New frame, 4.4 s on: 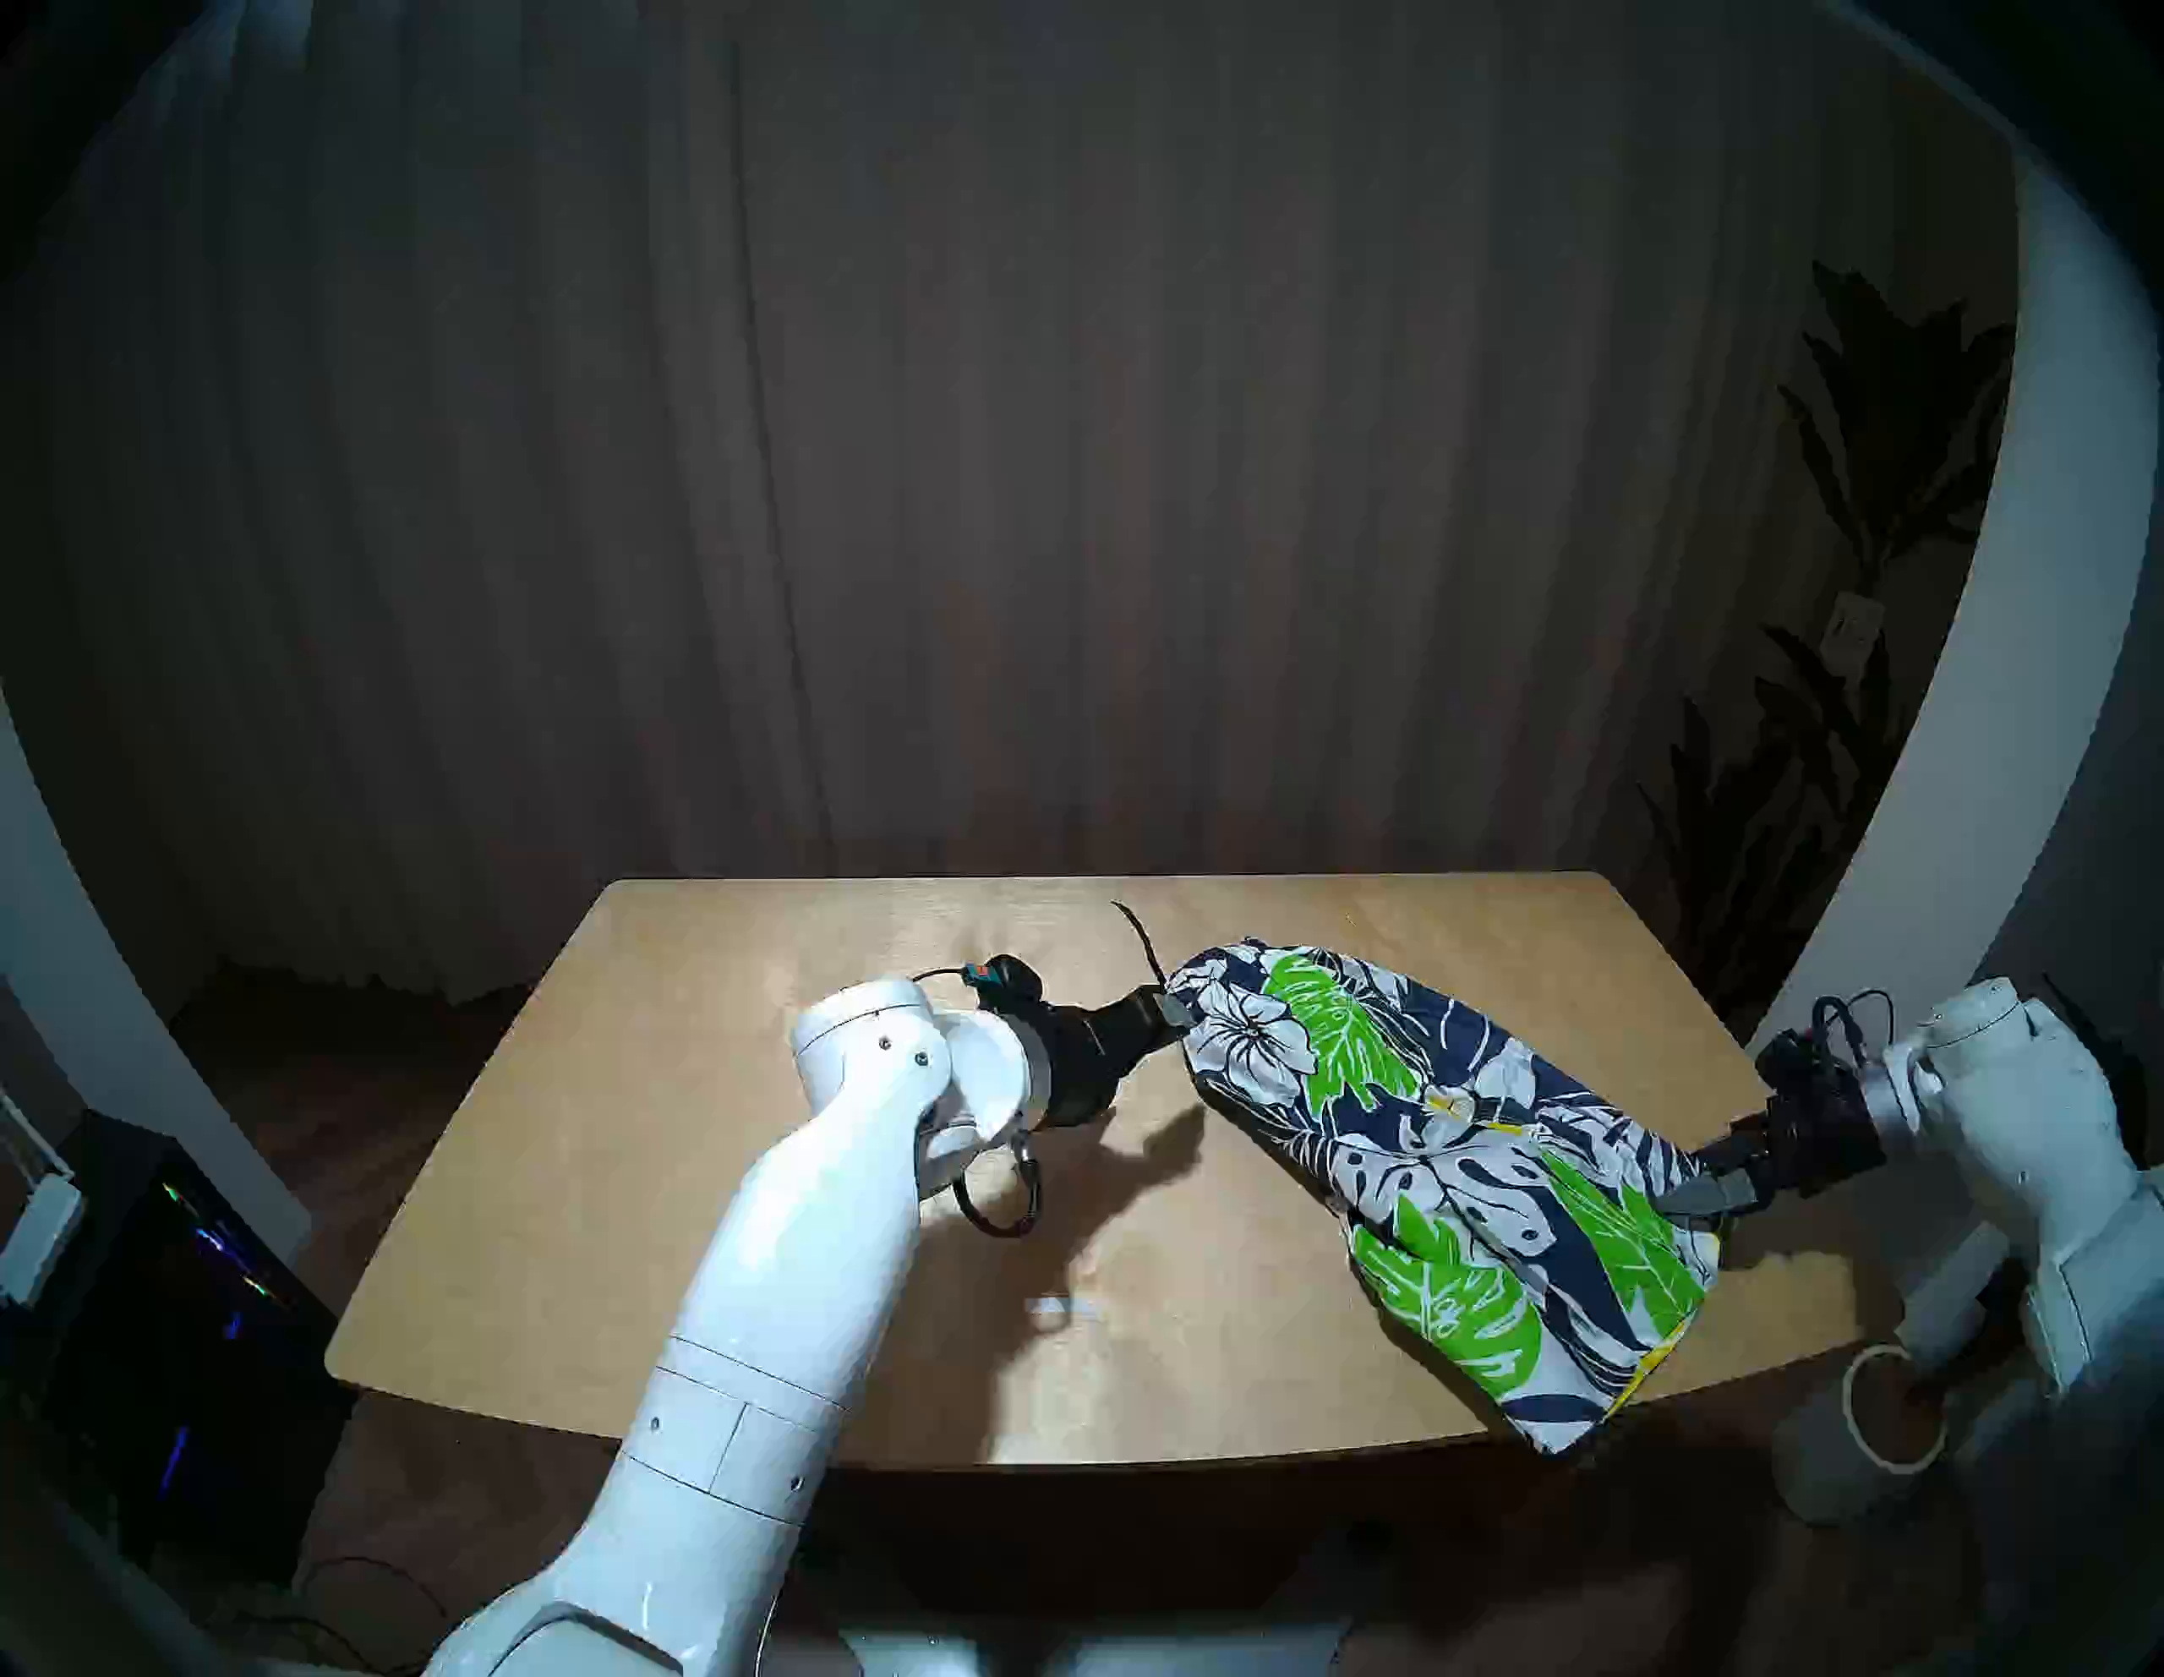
floral print shorts: (1461, 1183) (1451, 1187) (1429, 1180) (1408, 1173) (1367, 1156) (1332, 1142) (1314, 1125) (1292, 1096) (1264, 1064) (1235, 1029) (1209, 995)
robot's left gripper: (1116, 1077)/(1190, 1029) (1118, 1077)/(1190, 1028) (1113, 1077)/(1184, 1026) (1093, 1072)/(1162, 1020) (1070, 1075)/(1138, 1020) (1045, 1079)/(1111, 1023) (1021, 1097)/(1085, 1038) (996, 1109)/(1060, 1047) (986, 1108)/(1048, 1045) (966, 1110)/(1027, 1046) (930, 1105)/(989, 1040)
robot's right gripper: (1676, 1180)/(1658, 1209) (1658, 1202)/(1645, 1229) (1640, 1248)/(1636, 1257) (1617, 1222)/(1616, 1222) (1547, 1172)/(1546, 1171) (1498, 1107)/(1497, 1106) (1470, 1023)/(1471, 1021) (1391, 1022)/(1392, 1019) (1334, 955)/(1335, 953) (1305, 902)/(1306, 899) (1268, 885)/(1269, 883)

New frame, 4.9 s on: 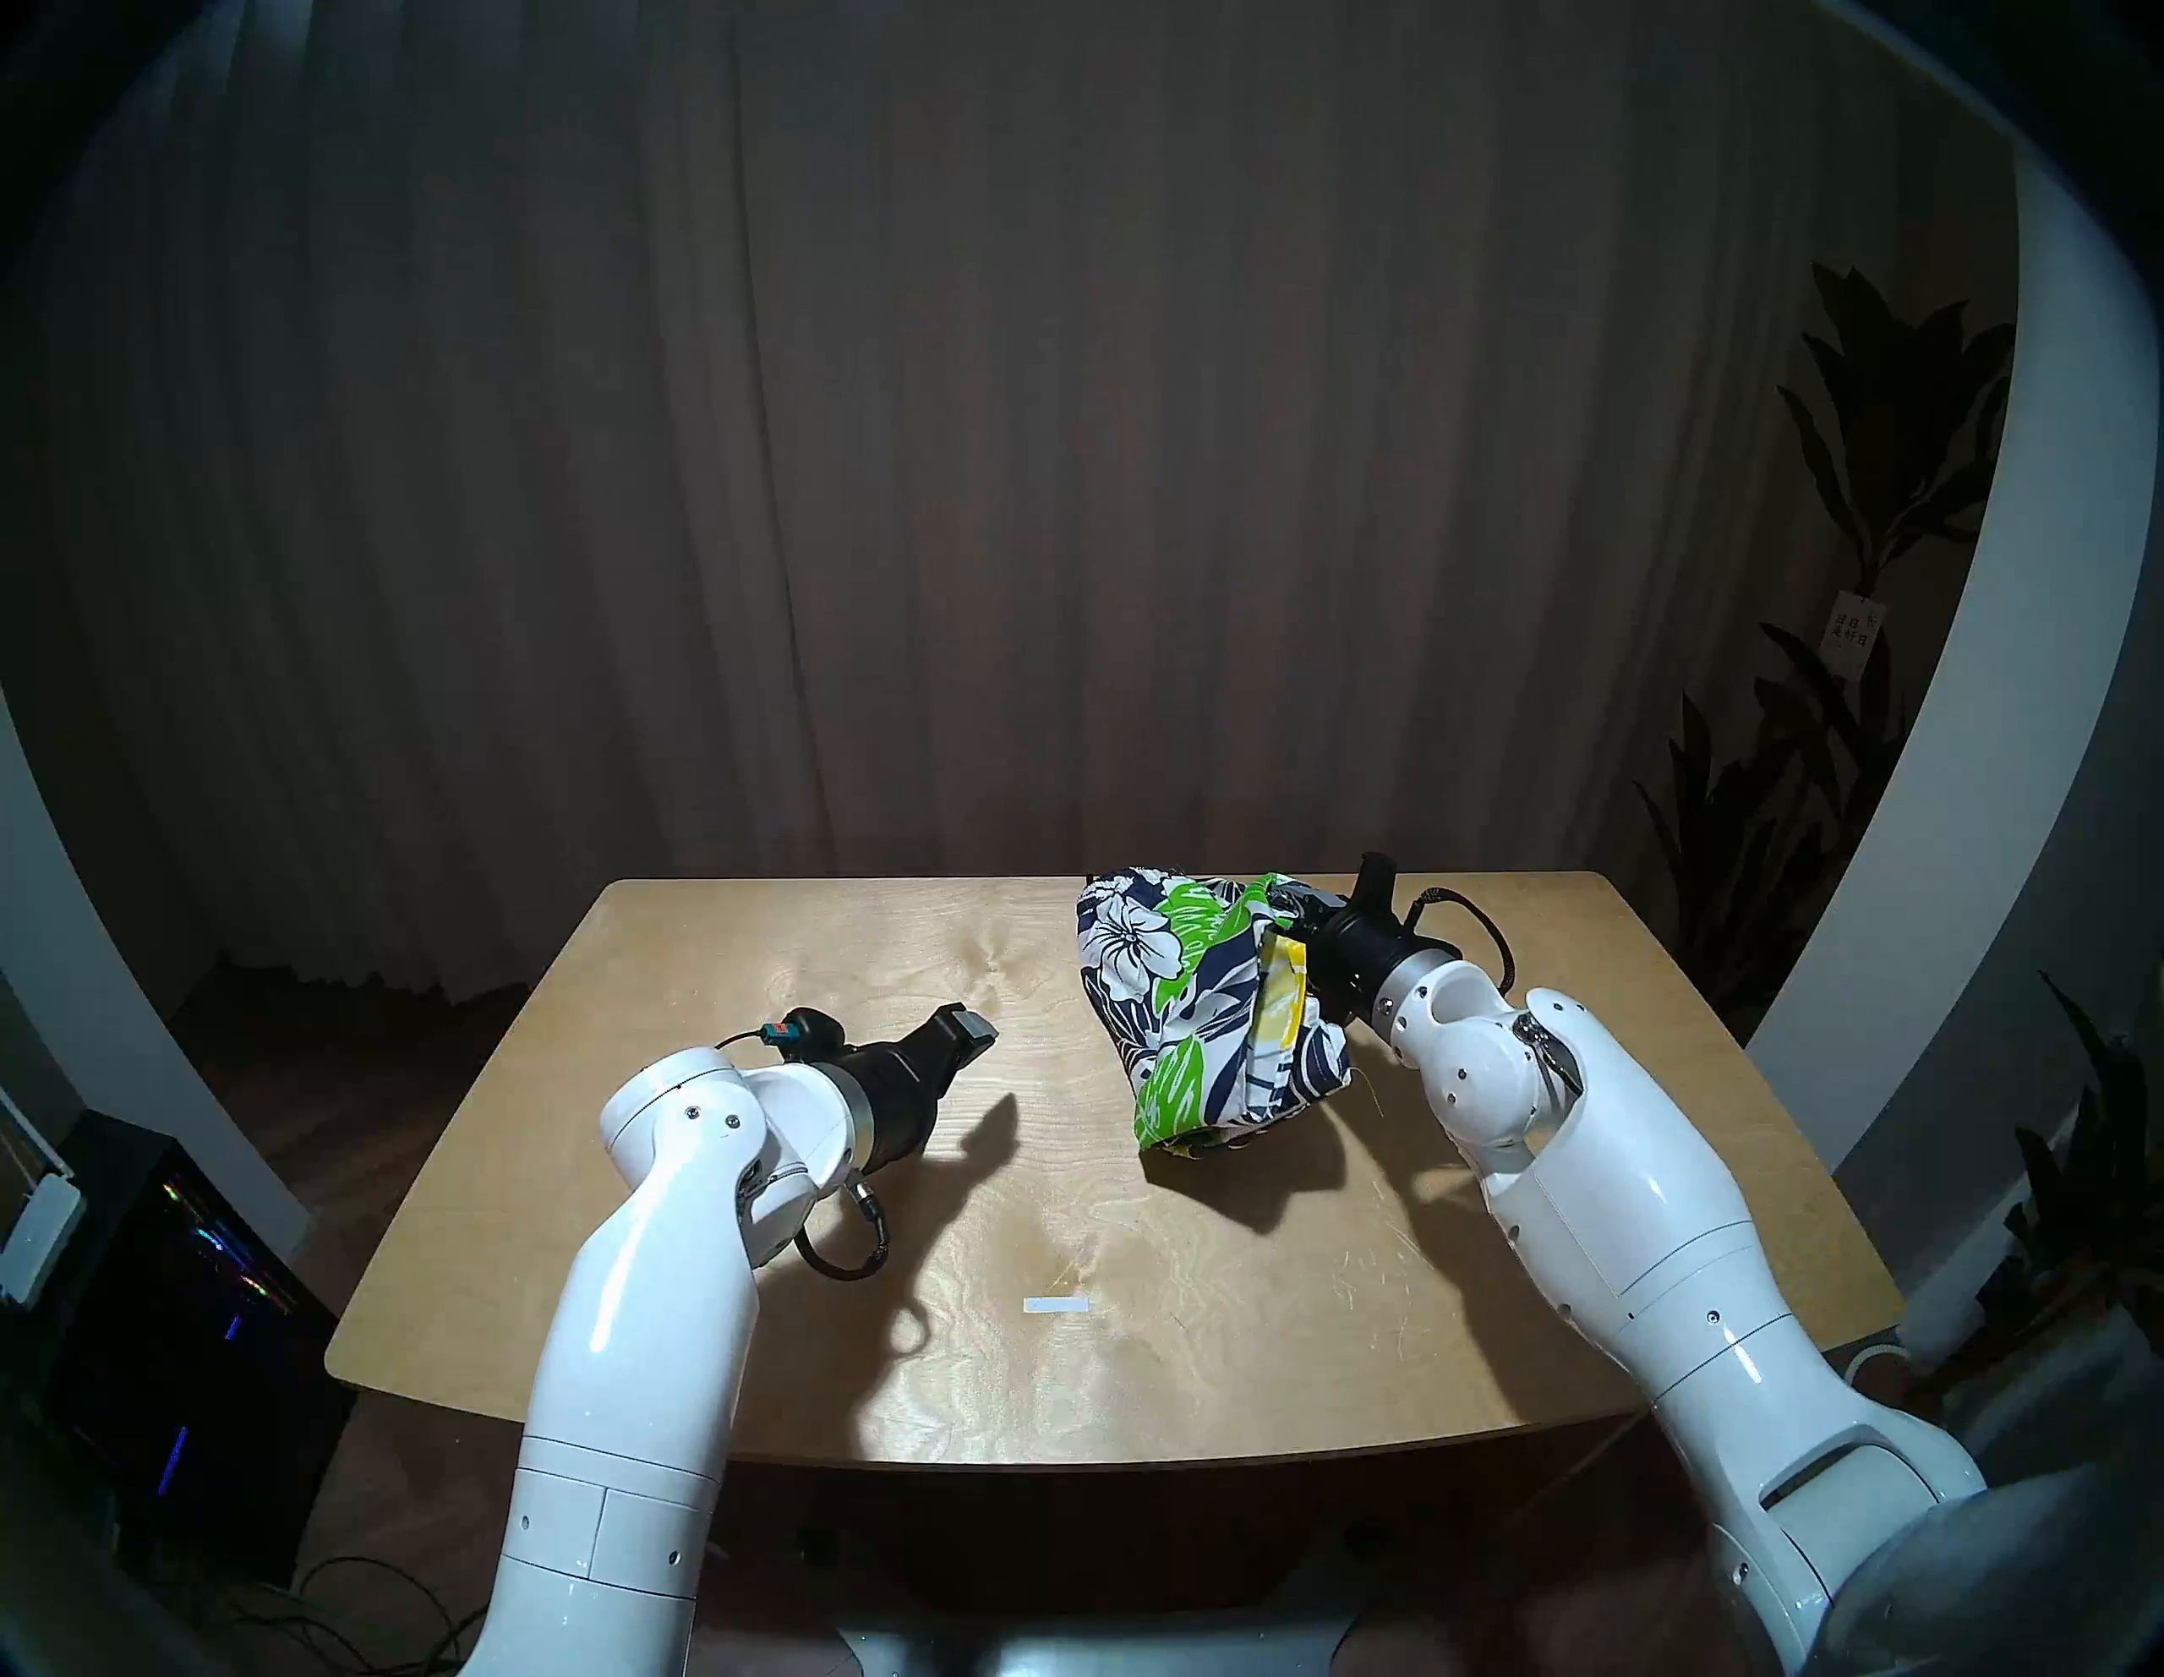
floral print shorts: (1211, 997) (1205, 983) (1193, 972) (1160, 965) (1150, 968) (1147, 973) (1149, 976) (1160, 969) (1179, 951) (1177, 964) (1170, 970)
robot's left gripper: (938, 1106)/(997, 1041) (916, 1103)/(975, 1039) (902, 1098)/(961, 1035) (887, 1097)/(944, 1034) (873, 1097)/(929, 1033) (868, 1098)/(923, 1036) (862, 1097)/(915, 1036) (844, 1104)/(895, 1042) (839, 1109)/(888, 1046) stops
robot's right gripper: (1275, 891)/(1276, 888) (1260, 875)/(1261, 872) (1236, 876)/(1238, 873) (1214, 840)/(1215, 837) (1203, 875)/(1205, 873) (1207, 869)/(1213, 860) (1177, 868)/(1220, 802) (1203, 814)/(1235, 741) (1223, 756)/(1246, 679) (1192, 798)/(1195, 718) (1168, 812)/(1147, 735)

